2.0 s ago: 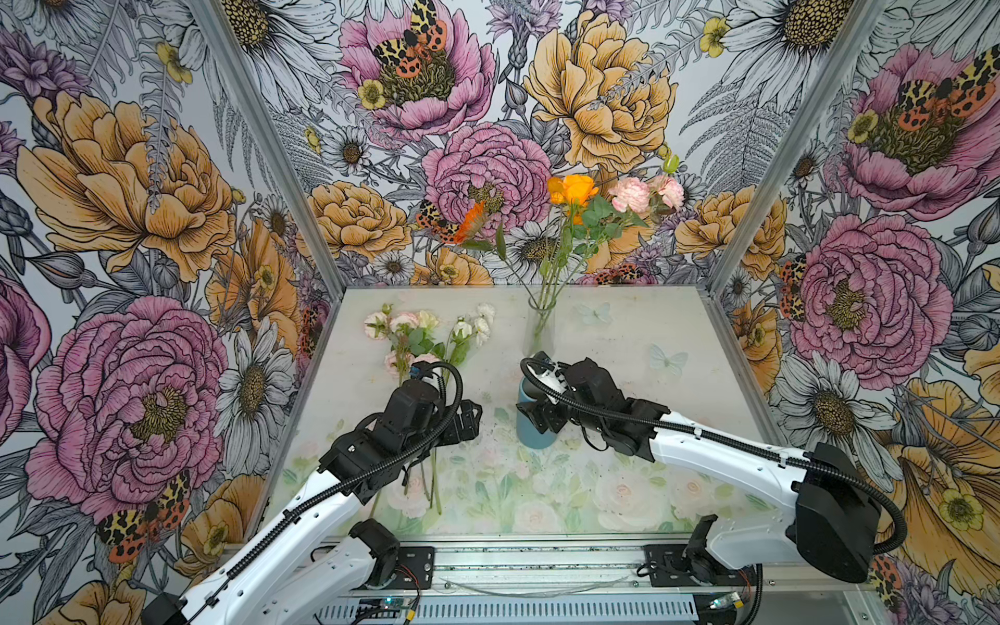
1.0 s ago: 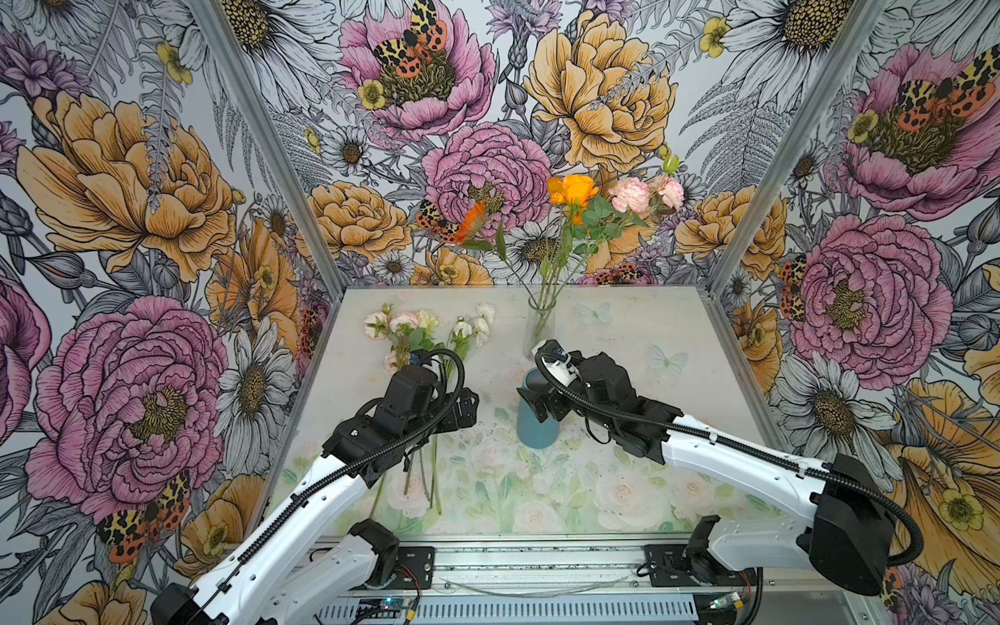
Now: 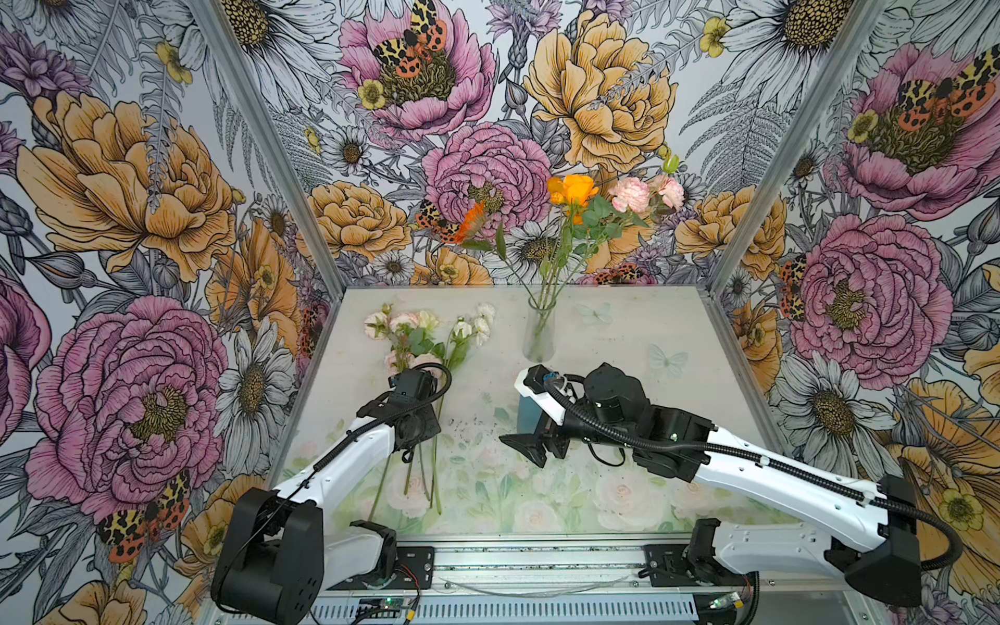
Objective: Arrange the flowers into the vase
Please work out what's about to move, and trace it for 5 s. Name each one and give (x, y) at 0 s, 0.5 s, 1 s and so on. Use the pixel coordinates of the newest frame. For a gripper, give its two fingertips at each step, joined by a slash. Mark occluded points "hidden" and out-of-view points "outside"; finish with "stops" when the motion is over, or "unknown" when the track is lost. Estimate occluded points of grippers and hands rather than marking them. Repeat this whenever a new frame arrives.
short pink flower spray: (394, 394) (394, 394) (394, 394) (394, 394) (392, 394) (392, 386) (408, 347) (412, 317) (529, 259) (552, 277) (562, 316)
robot's left gripper: (415, 431)/(426, 427) (418, 435)/(425, 433) (415, 433)/(421, 430) (412, 438)/(418, 435) (415, 437)/(418, 435) (417, 430)/(419, 429) (418, 377)/(420, 377) (423, 351)/(425, 351) (518, 323)/(520, 324) (543, 324)/(545, 325) (544, 366)/(546, 367)
robot's right gripper: (502, 437)/(523, 391) (499, 438)/(520, 393) (496, 440)/(517, 395) (495, 438)/(516, 393) (495, 438)/(516, 393) (495, 438)/(517, 393) (507, 413)/(532, 375) (521, 399)/(547, 364) (549, 388)/(577, 360) (561, 391)/(589, 365) (555, 393)/(583, 368)

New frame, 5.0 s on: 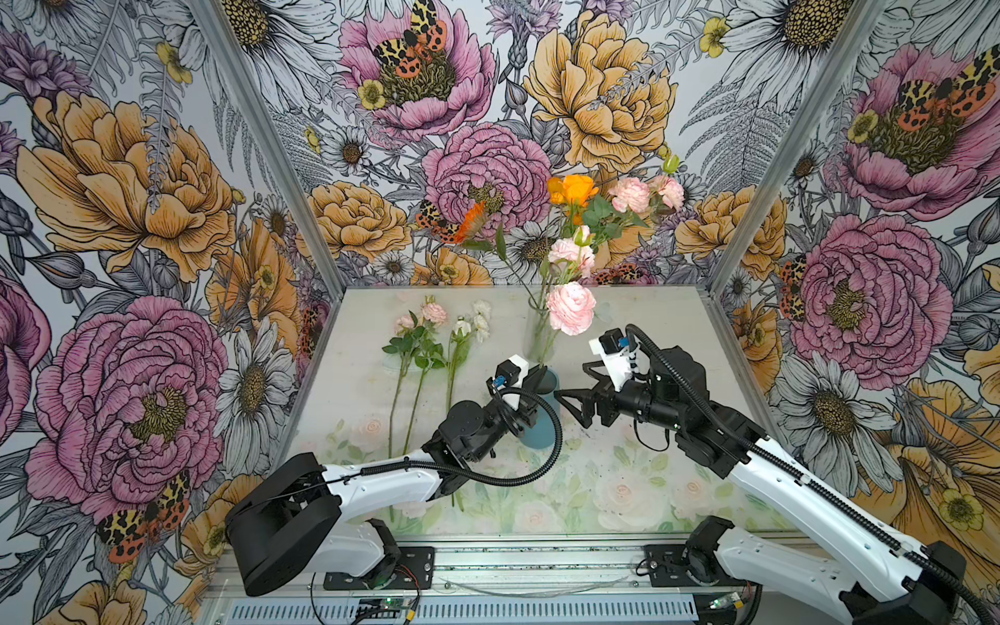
short pink flower spray: (562, 316) (560, 326) (557, 337) (555, 345) stops
tall leafy pink flower spray: (409, 389) (409, 389) (409, 389) (409, 389) (409, 389) (409, 389) (404, 388) (399, 387) (394, 386) (384, 353) (384, 241)
robot's left gripper: (544, 366)/(546, 367) (542, 367)/(545, 369) (542, 370)/(548, 374) (505, 353)/(521, 360) (398, 378)/(416, 370) (392, 400)/(406, 392) (388, 386)/(403, 381) (390, 394)/(401, 392) (392, 396)/(393, 395) (384, 362)/(385, 362) (413, 303)/(414, 303)
robot's right gripper: (555, 393)/(583, 368) (555, 394)/(583, 368) (555, 394)/(582, 368) (555, 396)/(581, 369) (544, 416)/(567, 386) (534, 441)/(553, 407) (531, 442)/(551, 409) (527, 439)/(547, 405) (528, 438)/(548, 404) (527, 428)/(548, 395) (550, 399)/(576, 372)

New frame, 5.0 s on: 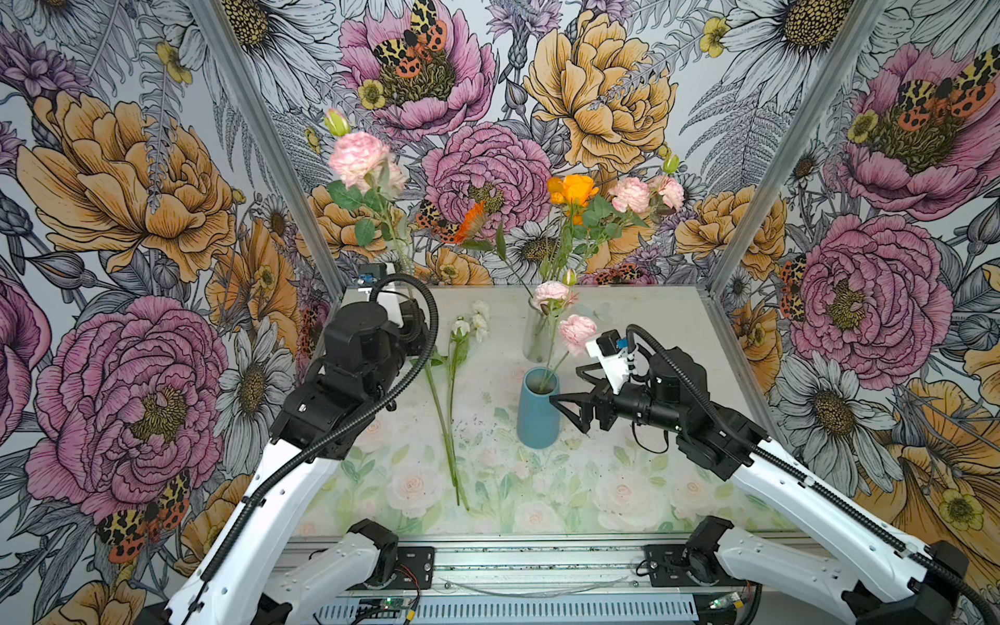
tall leafy pink flower spray: (384, 241) (419, 206) (429, 203) (465, 243) (494, 296) (499, 316) (487, 317) (477, 310) stops
robot's left gripper: (413, 303)/(414, 303) (479, 258)/(481, 258) (489, 241)/(491, 241) (521, 293)/(522, 293) (533, 333)/(534, 334) (533, 350)/(534, 351) (531, 347)/(534, 349) (526, 350)/(539, 360) (516, 346)/(551, 373) (504, 352)/(542, 374) (463, 369)/(504, 388)
robot's right gripper: (550, 399)/(576, 372) (565, 402)/(591, 378) (569, 407)/(595, 383) (567, 406)/(594, 384) (565, 407)/(592, 385) (563, 408)/(589, 386) stops

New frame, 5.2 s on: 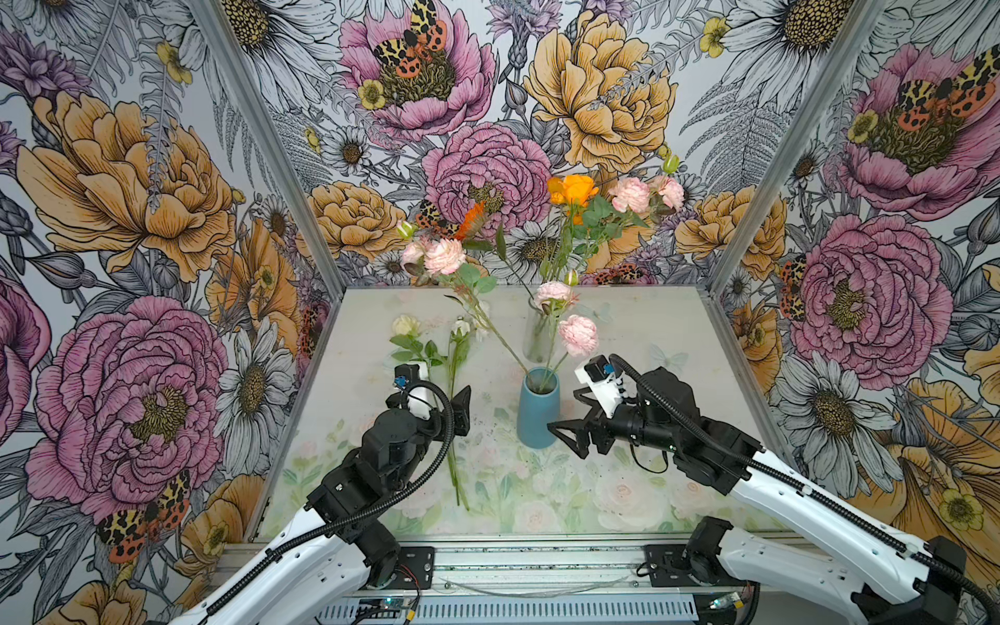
cream yellow rose: (431, 394) (431, 394) (431, 394) (433, 394) (433, 392) (387, 366) (366, 310) (471, 254) (530, 233) (548, 256) (564, 292)
robot's left gripper: (425, 385)/(468, 388) (409, 420)/(436, 406) (422, 401)/(438, 390) (434, 399)/(442, 393) (438, 397)/(439, 396) (404, 375)/(405, 374) (378, 370)/(379, 369) (483, 322)/(484, 322) (540, 301)/(542, 302) (541, 313)/(542, 314) (561, 357)/(563, 357)
robot's right gripper: (548, 427)/(573, 396) (521, 450)/(543, 410) (508, 456)/(530, 415) (506, 453)/(528, 412) (507, 452)/(528, 411) (508, 447)/(530, 406) (508, 436)/(531, 398) (540, 407)/(567, 376) (561, 403)/(590, 377) stops

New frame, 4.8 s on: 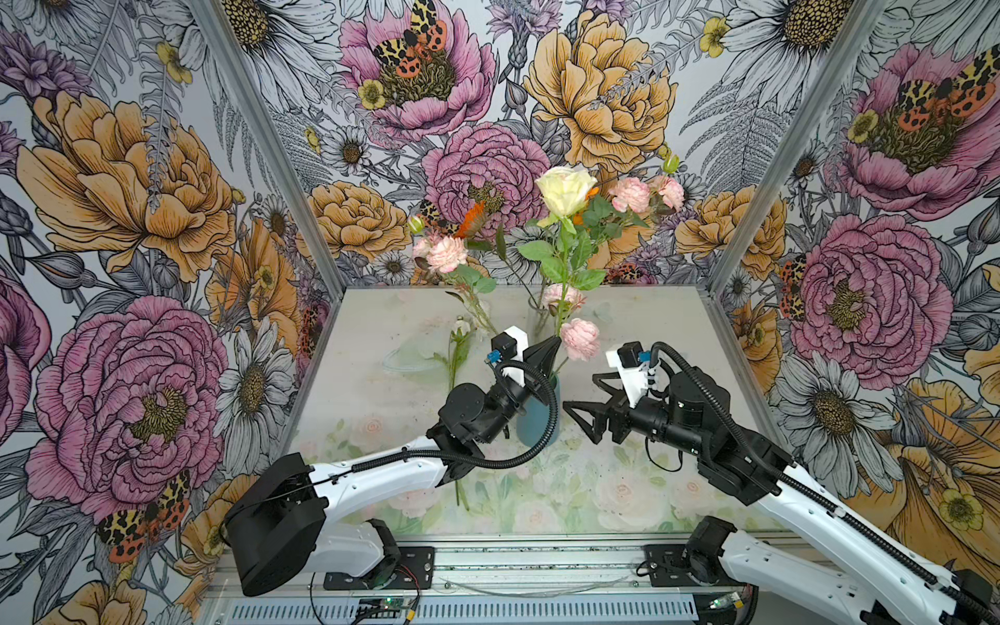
cream yellow rose: (561, 278) (569, 312) (554, 336) (519, 381) (531, 391) (559, 399) (567, 398) stops
robot's left gripper: (559, 339)/(560, 340) (557, 369)/(558, 370) (552, 373)/(555, 376) (536, 371)/(548, 379) (511, 363)/(553, 389) (459, 377)/(501, 401) (403, 380)/(441, 367) (429, 410)/(445, 402) (440, 411)/(451, 406) (448, 410)/(452, 408) (448, 404)/(449, 404)
robot's right gripper: (564, 404)/(593, 379) (561, 405)/(589, 380) (560, 404)/(589, 380) (559, 405)/(588, 381) (558, 405)/(586, 381) (558, 403)/(587, 379) (562, 434)/(588, 408) (558, 461)/(578, 435) (544, 459)/(564, 433) stops

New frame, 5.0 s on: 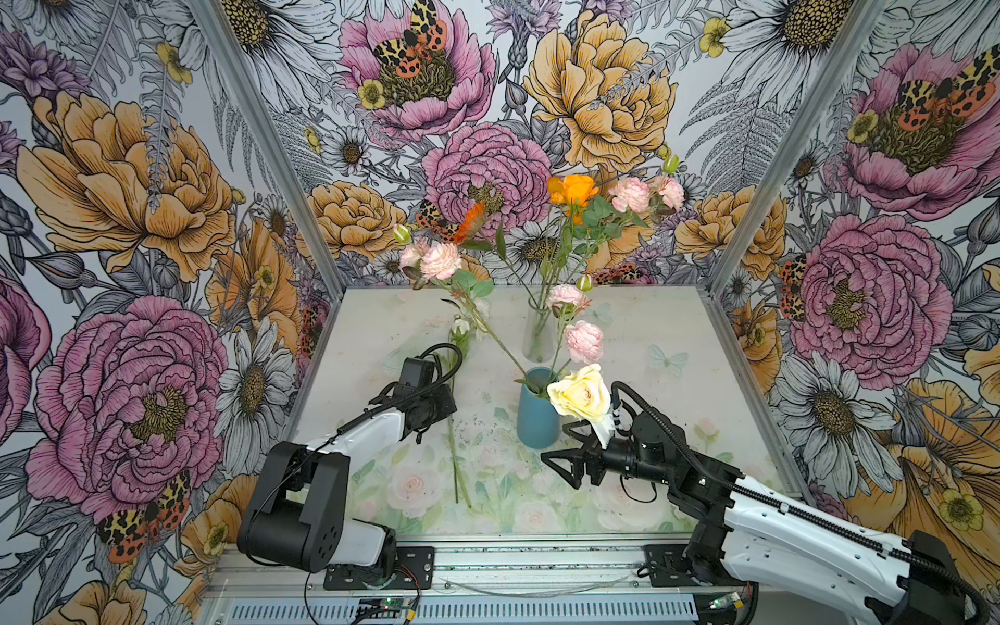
white flower with light green stem: (456, 391) (457, 391) (459, 391) (452, 384) (441, 379) (431, 371) (427, 364) (429, 371) (415, 360) (382, 349) (344, 344)
white rosebud with dark stem: (452, 406) (452, 406) (456, 406) (453, 398) (454, 393) (450, 385) (466, 376) (473, 386) (494, 386) (507, 396) (497, 400)
robot's left gripper: (448, 404)/(449, 404) (449, 413)/(454, 411) (454, 415)/(455, 415) (444, 405)/(445, 404) (435, 391)/(436, 391) (429, 387)/(430, 387) (438, 387)/(439, 387) (422, 387)/(424, 387) (421, 367)/(422, 367) (378, 384)/(379, 384) (338, 365)/(339, 364)

